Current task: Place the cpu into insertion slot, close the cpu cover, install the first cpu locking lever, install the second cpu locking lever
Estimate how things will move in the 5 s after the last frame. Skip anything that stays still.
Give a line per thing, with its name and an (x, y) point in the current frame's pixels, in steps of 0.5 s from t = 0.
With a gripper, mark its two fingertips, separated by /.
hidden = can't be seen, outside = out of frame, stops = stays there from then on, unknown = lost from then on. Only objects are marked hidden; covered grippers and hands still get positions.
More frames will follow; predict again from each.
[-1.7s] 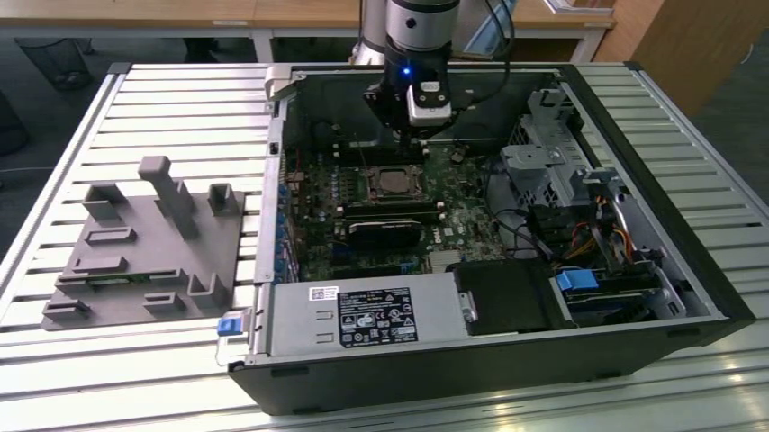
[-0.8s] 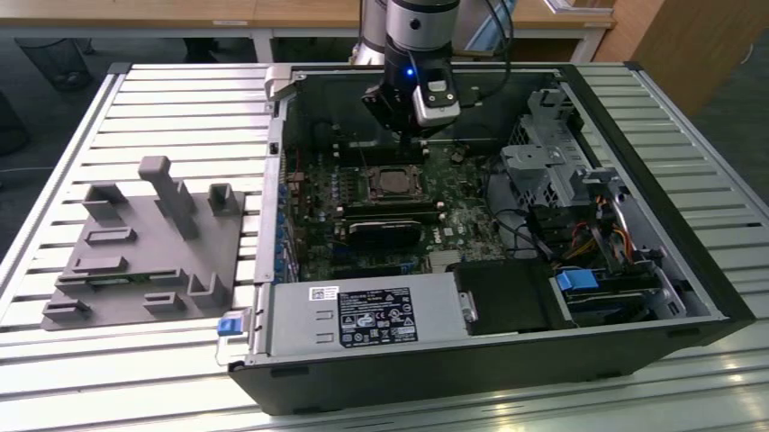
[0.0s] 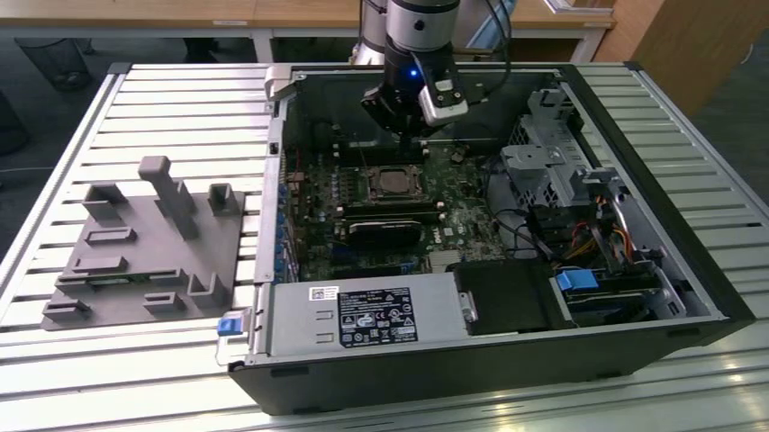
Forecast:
gripper: (404, 159)/(404, 159) (404, 159)/(404, 159) (404, 159)/(403, 159) (403, 159)/(403, 159) (403, 159)/(403, 159) (401, 159)/(401, 159) (398, 159)/(398, 159) (394, 160)/(394, 160) (394, 160)/(394, 160) (391, 160)/(390, 160) (383, 160)/(383, 160)

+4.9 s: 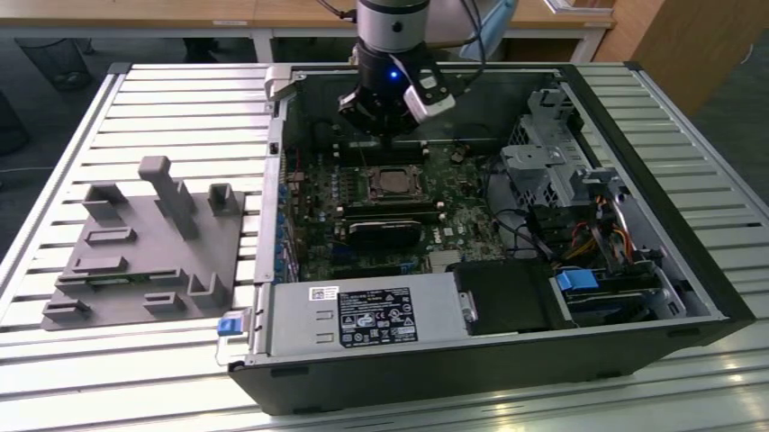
gripper: (385, 160)/(385, 160) (380, 160)/(379, 160) (371, 161)/(370, 161) (363, 162)/(362, 162) (355, 161)/(354, 161) (351, 157)/(350, 157) (351, 155)/(350, 155) (355, 155)/(355, 155) (359, 155)/(358, 155) stops

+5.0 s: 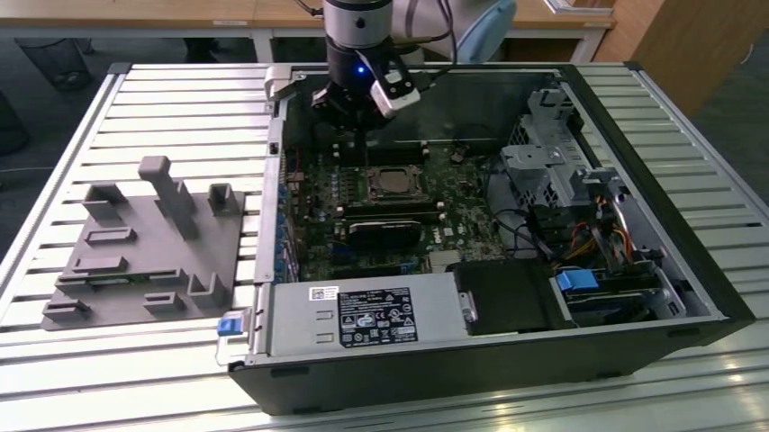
metal cpu locking lever: (367, 152) (371, 152) (378, 155) (388, 158) stops
gripper: (362, 155)/(361, 155) (367, 155)/(367, 155) (376, 154)/(376, 154) (379, 153)/(378, 153) stops

